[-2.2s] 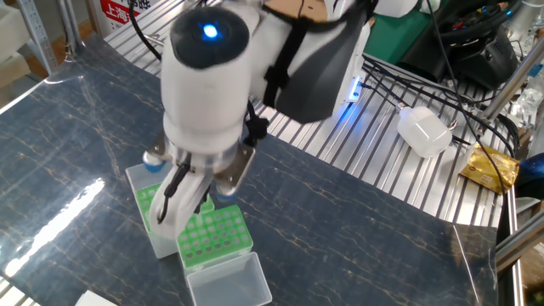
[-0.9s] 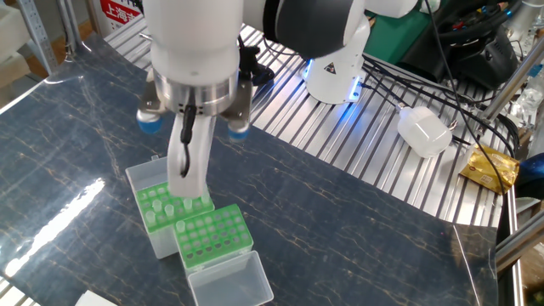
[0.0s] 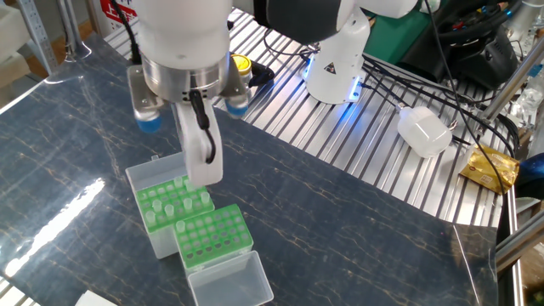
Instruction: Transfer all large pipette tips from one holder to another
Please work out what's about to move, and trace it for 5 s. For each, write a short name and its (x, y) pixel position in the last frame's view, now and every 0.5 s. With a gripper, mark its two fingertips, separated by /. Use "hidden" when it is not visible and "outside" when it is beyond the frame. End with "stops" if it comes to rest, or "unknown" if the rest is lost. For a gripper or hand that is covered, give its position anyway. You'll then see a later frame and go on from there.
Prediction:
large clear pipette tip: hidden hidden (162, 169) (150, 170) (151, 171) (154, 171) (154, 171) (156, 172) (158, 173) (160, 173) (161, 181)
gripper: (192, 160)/(193, 163) (181, 155)/(182, 158) (164, 152)/(166, 155) (146, 154)/(148, 156) (150, 155)/(153, 157) (154, 155)/(156, 157) (154, 153)/(156, 155) (158, 152)/(161, 154) (160, 154)/(162, 156) (160, 156)/(163, 158) (164, 159)/(166, 161)

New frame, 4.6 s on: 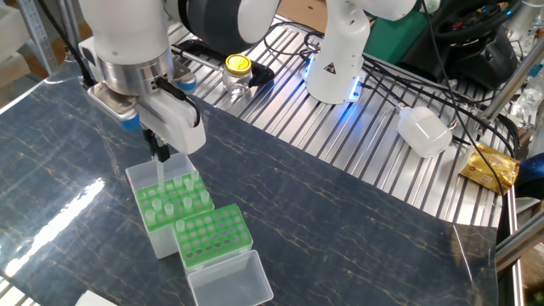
large clear pipette tip: (160, 173) (161, 183) (163, 192) (162, 194) (162, 194) (162, 194) (162, 194) (162, 194) hidden hidden hidden
gripper: (161, 156)/(163, 158) (164, 159)/(166, 161) (164, 159)/(166, 161) (164, 159)/(166, 161) (155, 148)/(184, 175) (164, 148)/(188, 179) (179, 151)/(191, 188) (186, 156)/(189, 196) (190, 161)/(186, 202) (193, 176)/(175, 216) (193, 186)/(166, 224)

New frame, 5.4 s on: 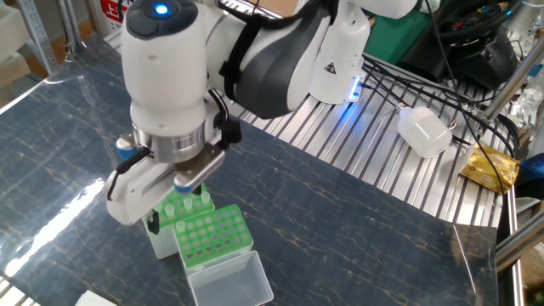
gripper: (194, 196)/(159, 229) (195, 208)/(156, 237) (197, 214)/(157, 242) (197, 217)/(158, 245) stops

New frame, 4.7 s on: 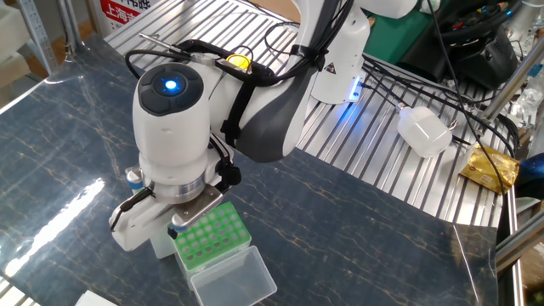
large clear pipette tip: (179, 235) (179, 235) (182, 229) (185, 219) (187, 211) (190, 201) (190, 193) (183, 186) (175, 179) (164, 173) (150, 168)
gripper: (197, 219)/(160, 248) (197, 219)/(160, 248) (183, 227)/(180, 229) (185, 213)/(183, 216) (187, 197)/(184, 200) (189, 182)/(187, 185) (189, 167)/(188, 171) (185, 161)/(184, 164) (178, 155)/(178, 158) (164, 149)/(166, 152) (148, 145)/(151, 148)

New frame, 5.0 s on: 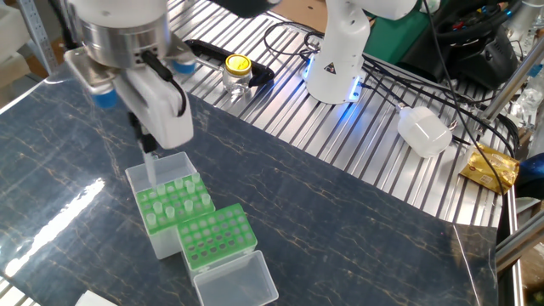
large clear pipette tip: (150, 168) (129, 166) (132, 168) (134, 170) (134, 170) (134, 169) (136, 170) (138, 171) (140, 176) (139, 176) (140, 183)
gripper: (149, 145)/(151, 148) (127, 143)/(130, 146) (124, 147)/(127, 149) (131, 151)/(134, 153) (129, 151)/(132, 153) (130, 149)/(132, 151) (134, 150)/(137, 152) (136, 150)/(138, 152) (138, 157)/(141, 159) stops

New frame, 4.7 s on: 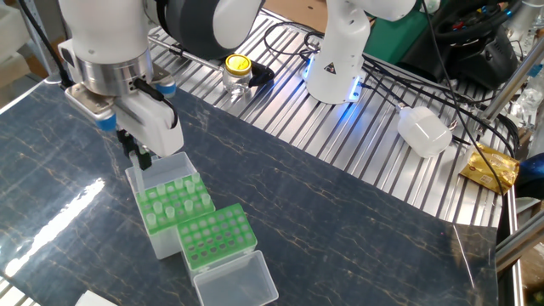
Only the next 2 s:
large clear pipette tip: (139, 175) (142, 188) (144, 201) stops
gripper: (139, 160)/(141, 162) (139, 160)/(141, 162) (125, 150)/(157, 175) (150, 149)/(183, 176) (168, 137)/(202, 162)

